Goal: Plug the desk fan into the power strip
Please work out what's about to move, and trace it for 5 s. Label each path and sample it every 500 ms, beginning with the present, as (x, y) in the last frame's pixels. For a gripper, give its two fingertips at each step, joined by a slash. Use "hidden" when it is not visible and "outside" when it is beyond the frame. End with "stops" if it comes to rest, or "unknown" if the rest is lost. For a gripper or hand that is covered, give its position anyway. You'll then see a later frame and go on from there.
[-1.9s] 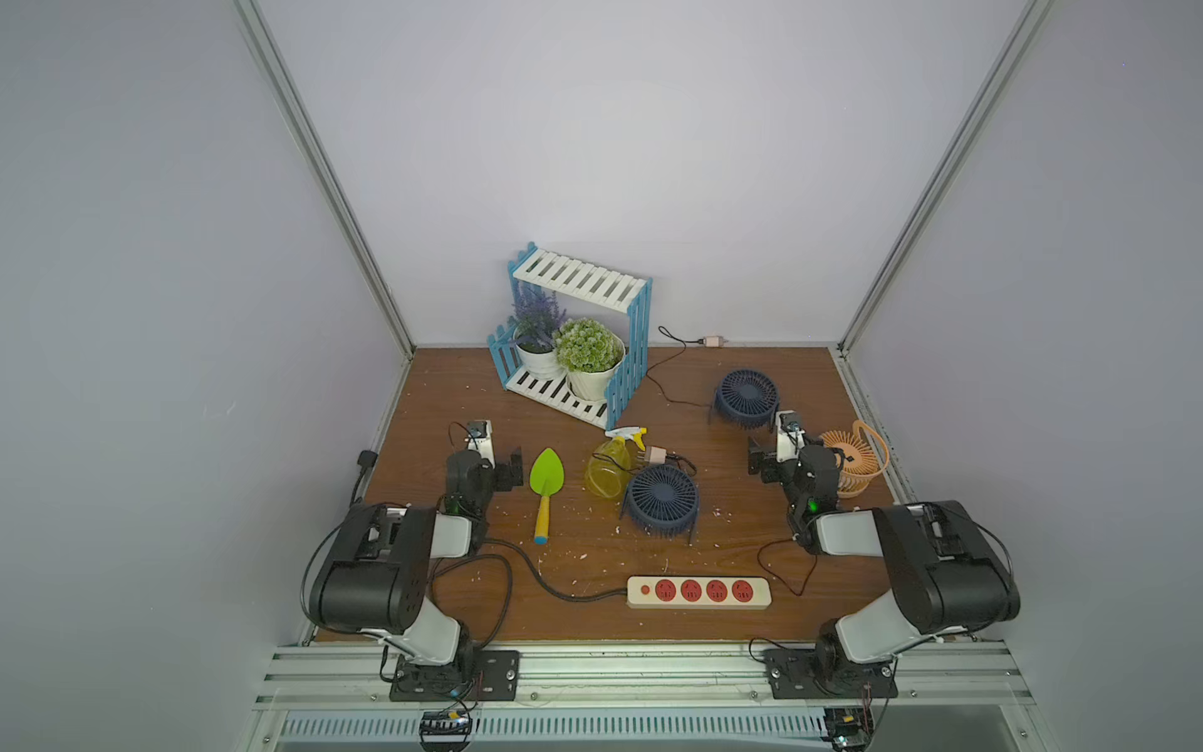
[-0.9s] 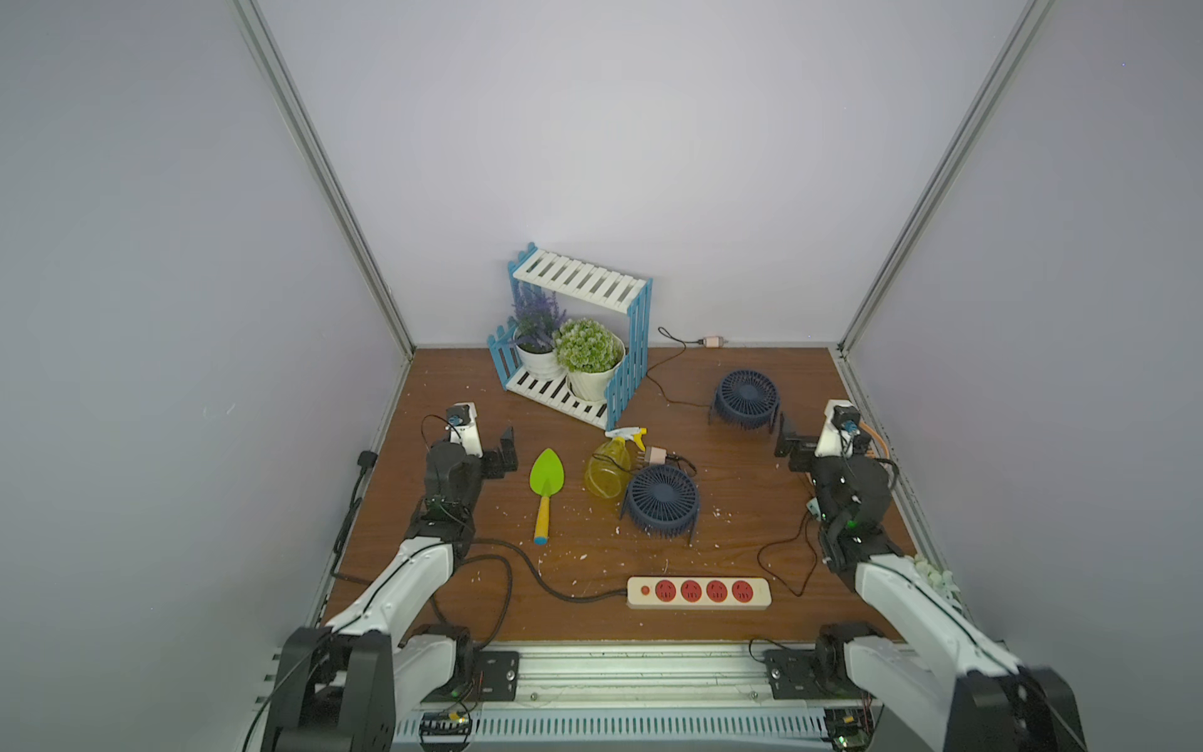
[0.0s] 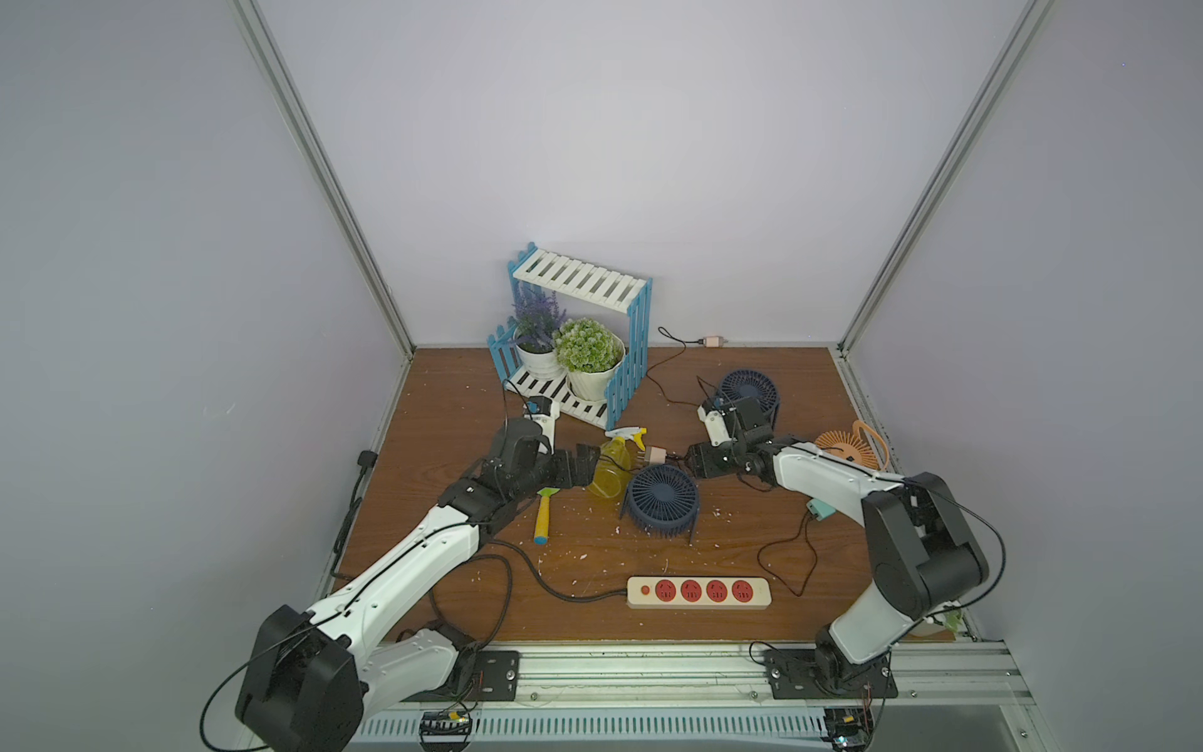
pink plug adapter: (656, 455) (656, 453) (661, 430) (666, 414) (675, 428) (674, 432) (670, 438) (654, 447) (664, 458) (669, 461) (675, 467)
robot's left gripper: (558, 449)/(599, 451) (552, 457)/(593, 458) (556, 454)/(598, 458) (586, 421)/(623, 432) (643, 421)/(666, 432) (649, 435)/(670, 441) (664, 444)/(670, 446) (646, 456)/(654, 458) (661, 462)/(666, 465) (665, 468)/(669, 471) (671, 473)/(675, 478)
robot's right gripper: (687, 460)/(712, 456) (683, 471)/(692, 469) (692, 449)/(692, 449) (706, 405)/(706, 405) (707, 412)/(707, 412) (704, 414)/(704, 414) (697, 420)/(697, 420) (689, 447)/(719, 420) (683, 465)/(691, 456) (685, 465)/(687, 458) (681, 463)/(679, 460)

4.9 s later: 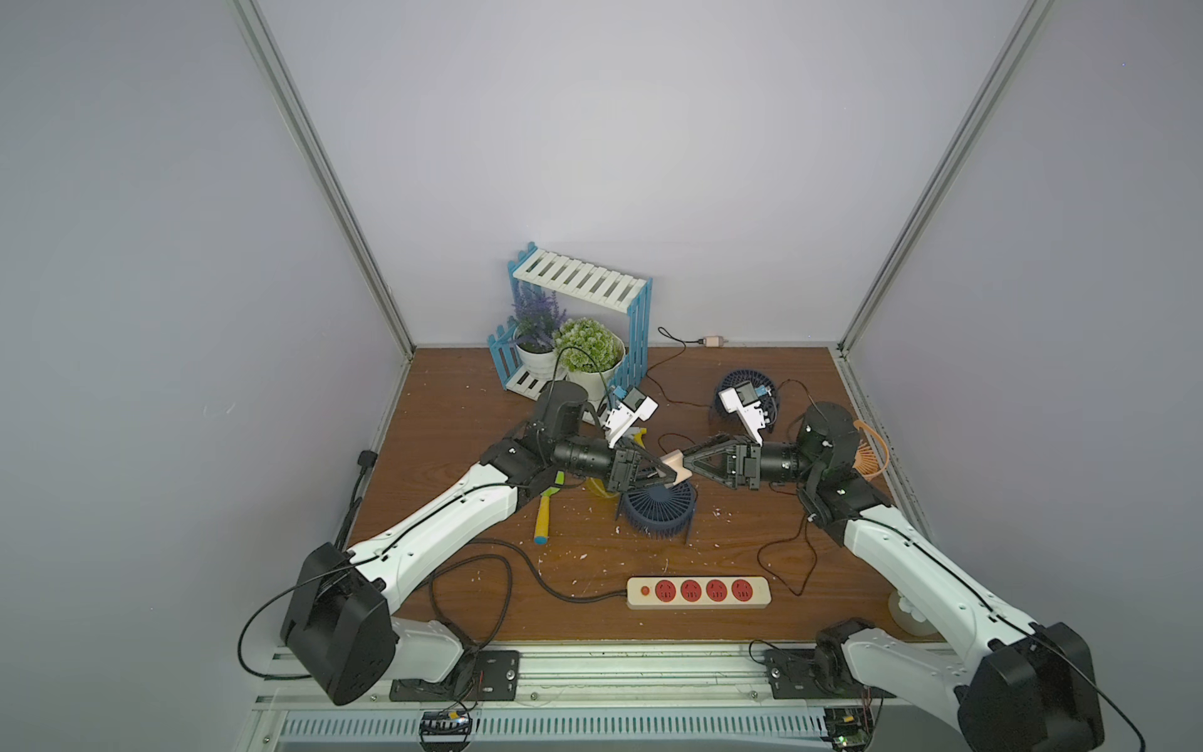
pink plug adapter: (675, 466) (675, 472) (676, 475) (678, 477) (689, 482) (699, 491) (697, 496) (695, 494) (691, 491) (689, 492) (686, 500)
robot's left gripper: (670, 472)/(673, 476) (670, 477)/(673, 482) (672, 478)/(675, 483) (640, 487)/(661, 502) (581, 583)/(616, 573) (586, 599)/(624, 580) (594, 596)/(626, 572) (586, 587)/(620, 562) (584, 608)/(619, 581) (586, 576)/(608, 555) (592, 521)/(597, 516)
robot's right gripper: (684, 461)/(682, 457) (678, 469)/(675, 466) (676, 473)/(672, 470) (675, 472)/(674, 470) (694, 482)/(699, 480) (697, 490)/(702, 488) (696, 491)/(700, 489) (694, 491)/(699, 490) (688, 487)/(693, 486) (687, 485)/(692, 484) (686, 496)/(691, 493)

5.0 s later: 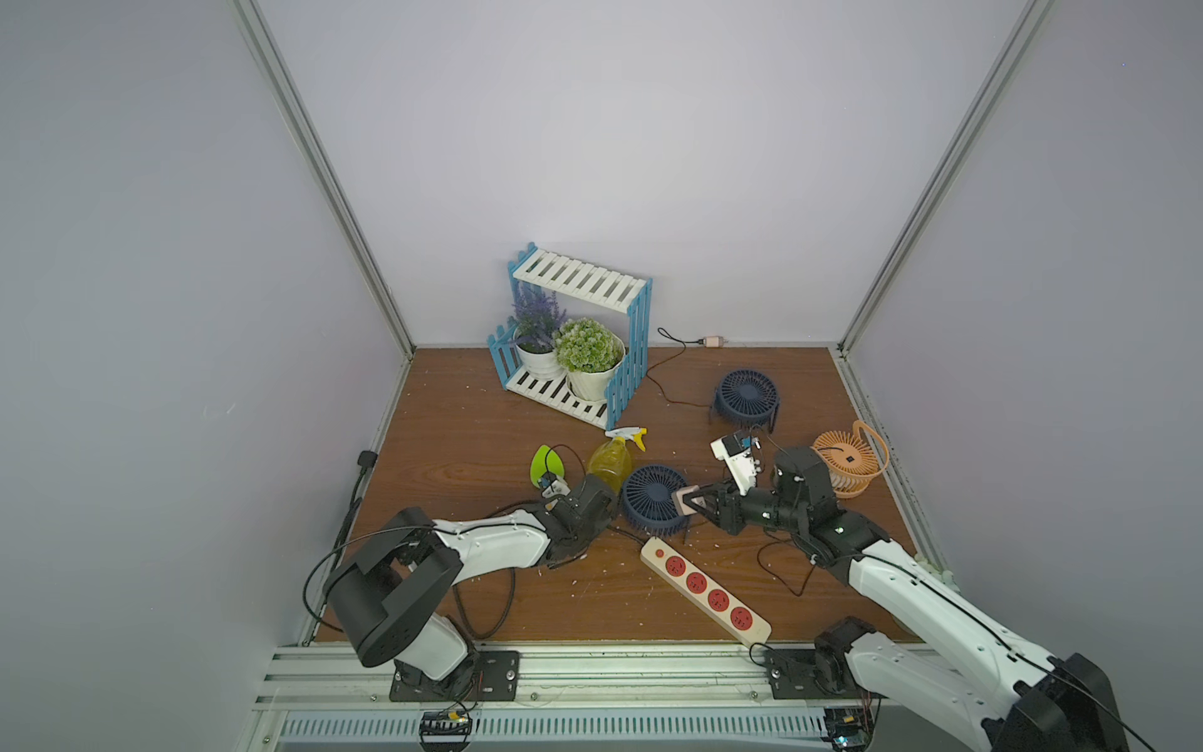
pink plug adapter: (686, 500) (662, 534) (637, 541) (633, 543) (633, 541) (631, 541) (630, 541) (630, 541) (628, 540) stops
power strip with red sockets: (705, 590) (673, 570) (663, 565) (662, 564) (662, 564) (662, 564) (662, 564) (662, 564) (662, 564) (656, 563) (653, 560)
green garden trowel: (545, 487) (534, 468) (532, 461) (532, 460) stops
robot's left gripper: (593, 519)/(598, 515) (567, 497)/(568, 497) (560, 495)/(560, 494) (561, 495)/(562, 495) (562, 494)/(562, 493) (562, 491)/(563, 491) (562, 491)/(563, 491) (562, 491)/(563, 491) (562, 491)/(563, 491) (559, 491)/(560, 491) (546, 493)/(547, 493)
robot's right gripper: (685, 498)/(690, 495) (658, 537)/(663, 530) (627, 545)/(632, 537) (627, 547)/(631, 538) (628, 544)/(632, 535) (623, 546)/(627, 537) (625, 543)/(629, 534) (626, 545)/(630, 536) (626, 542)/(631, 533) stops

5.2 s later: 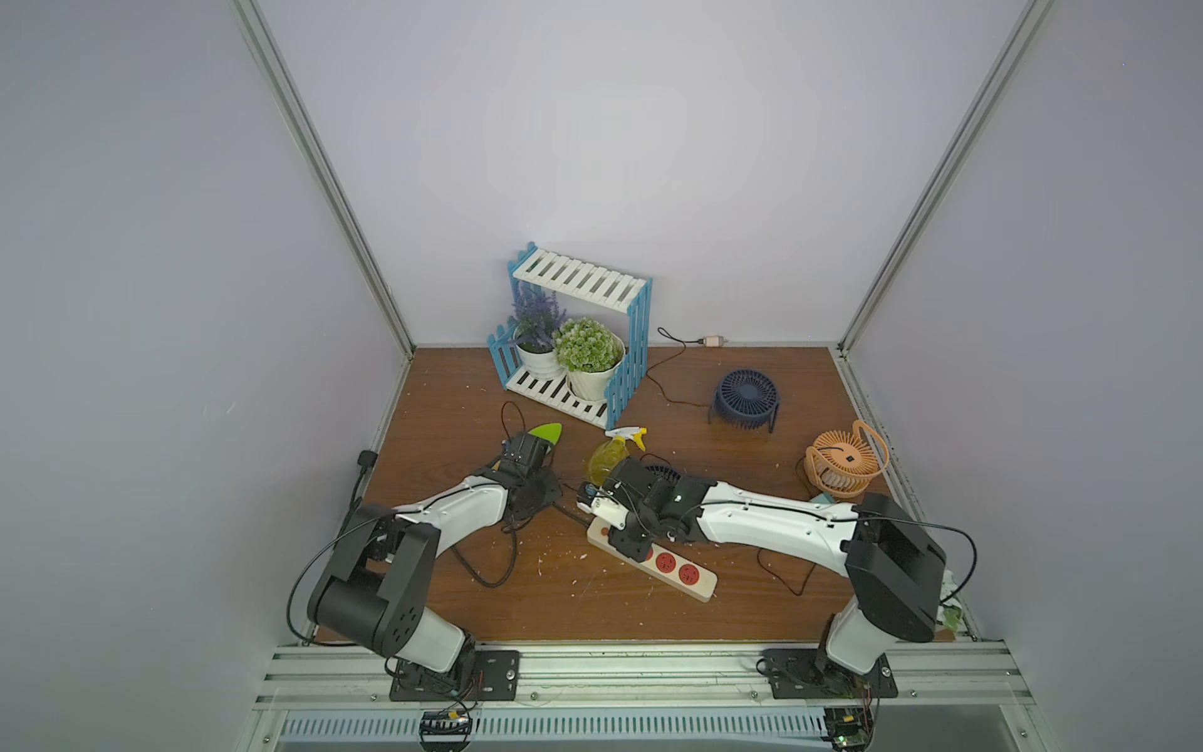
power strip with red sockets: (652, 558) (652, 558) (652, 558) (646, 562) (643, 564) (640, 568) (633, 577) stops
robot's left gripper: (547, 493)/(548, 493) (548, 494)/(549, 494) (554, 488)/(554, 488) (555, 482)/(556, 482) (559, 478)/(560, 477) (558, 478)/(558, 477) (540, 473)/(552, 467) (519, 482)/(552, 466) (522, 492)/(558, 483) (537, 496)/(574, 491) (544, 492)/(580, 488)
robot's right gripper: (615, 540)/(619, 532) (615, 544)/(620, 536) (616, 545)/(621, 538) (609, 547)/(616, 540) (607, 546)/(614, 540) (604, 547)/(612, 540) (592, 565)/(610, 548) (609, 547)/(647, 519) (739, 479)/(785, 493) (795, 483)/(834, 517) (803, 489)/(828, 519)

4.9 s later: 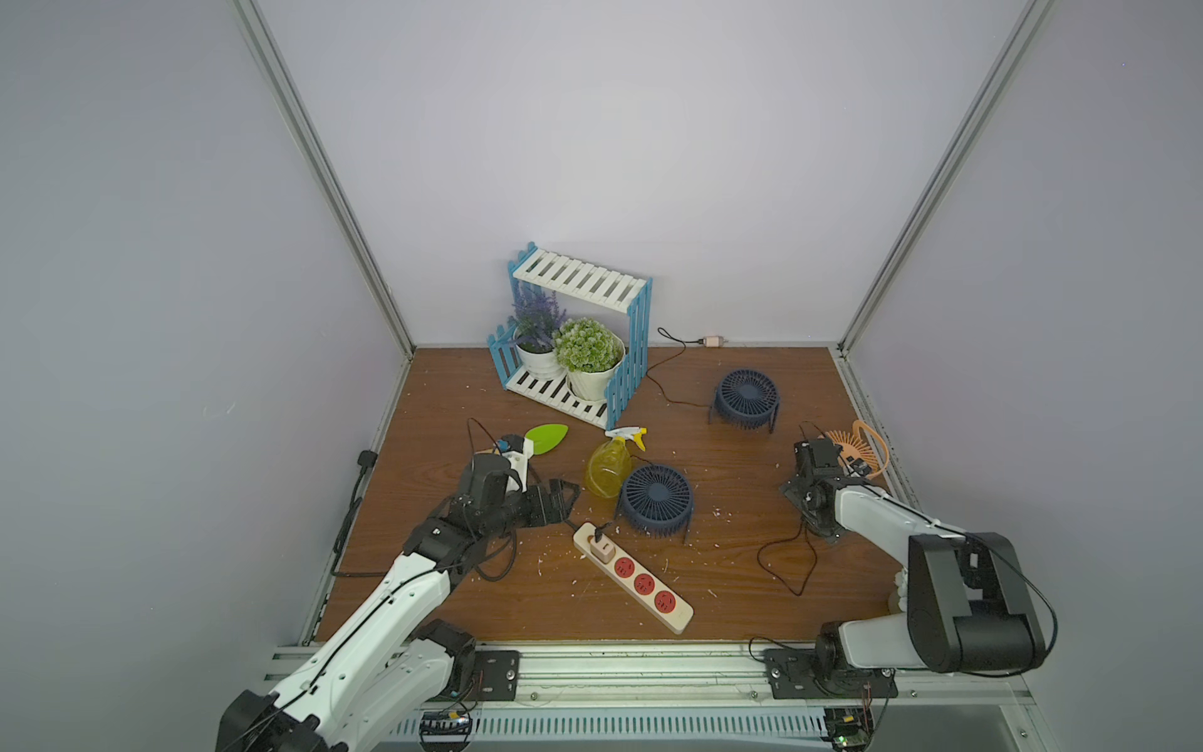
teal plug adapter: hidden hidden (784, 457) (704, 473) hidden hidden hidden hidden hidden (630, 434) (645, 420)
robot's left gripper: (543, 493)/(579, 490) (547, 486)/(583, 483) (554, 471)/(588, 464) (586, 452)/(611, 440) (628, 465)/(652, 460) (640, 485)/(658, 486) (649, 490)/(660, 490) (654, 499)/(662, 500) (625, 475)/(635, 472) (619, 437)/(628, 432) (636, 420)/(644, 416)
robot's right gripper: (799, 490)/(829, 524) (810, 494)/(825, 510) (796, 469)/(811, 479) (688, 481)/(700, 469) (656, 496)/(663, 475) (654, 504)/(660, 483) (653, 506)/(658, 486) (648, 512)/(653, 491) (654, 492)/(685, 453) (680, 444)/(688, 440) (716, 434)/(695, 439)

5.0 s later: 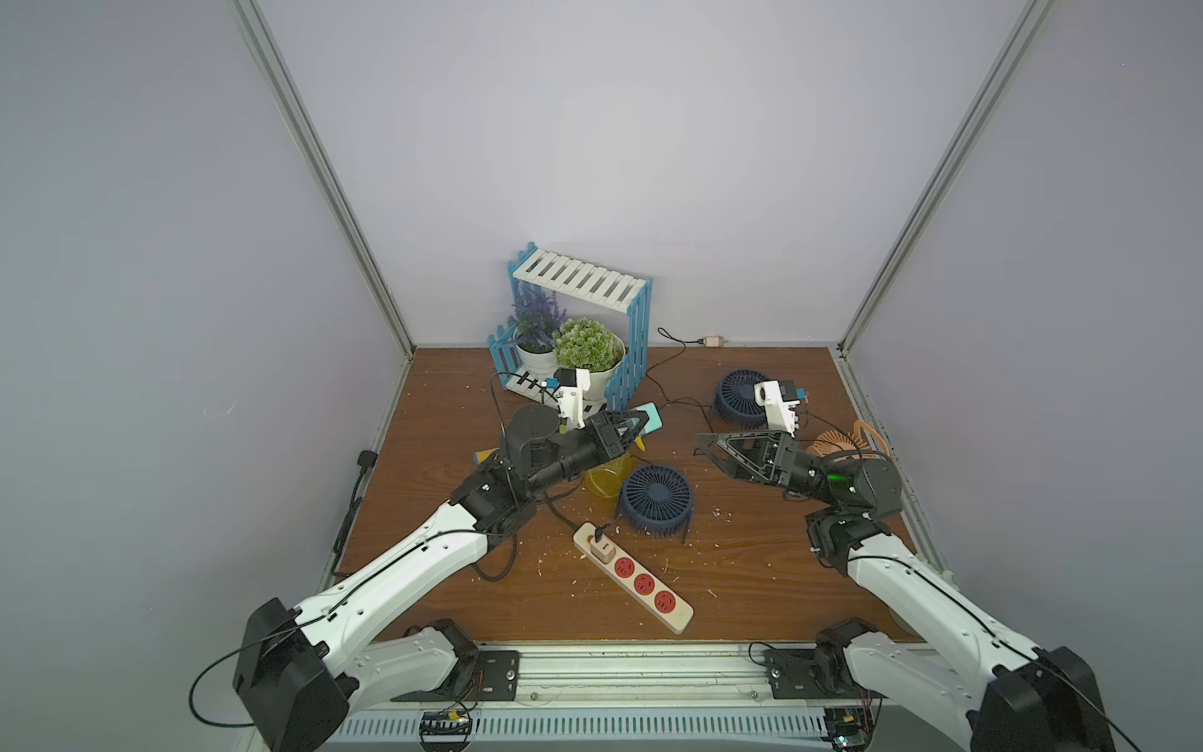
teal plug adapter: (647, 419) (658, 415) (675, 438) (675, 445) (675, 500) (648, 577) (640, 573) (632, 568) hidden hidden hidden
robot's left gripper: (637, 419)/(644, 416) (650, 418)/(655, 415) (667, 437)/(671, 435) (668, 443)/(672, 441) (597, 499)/(628, 484) (548, 548)/(570, 534) (565, 545)/(580, 535) (568, 544)/(582, 535) (571, 542)/(583, 534) stops
robot's right gripper: (717, 436)/(696, 441) (693, 441)/(679, 445) (683, 441)/(674, 445) (680, 439)/(678, 441) (681, 499)/(683, 496) (650, 582)/(654, 575) (629, 576)/(633, 569) (617, 567)/(622, 560) stops

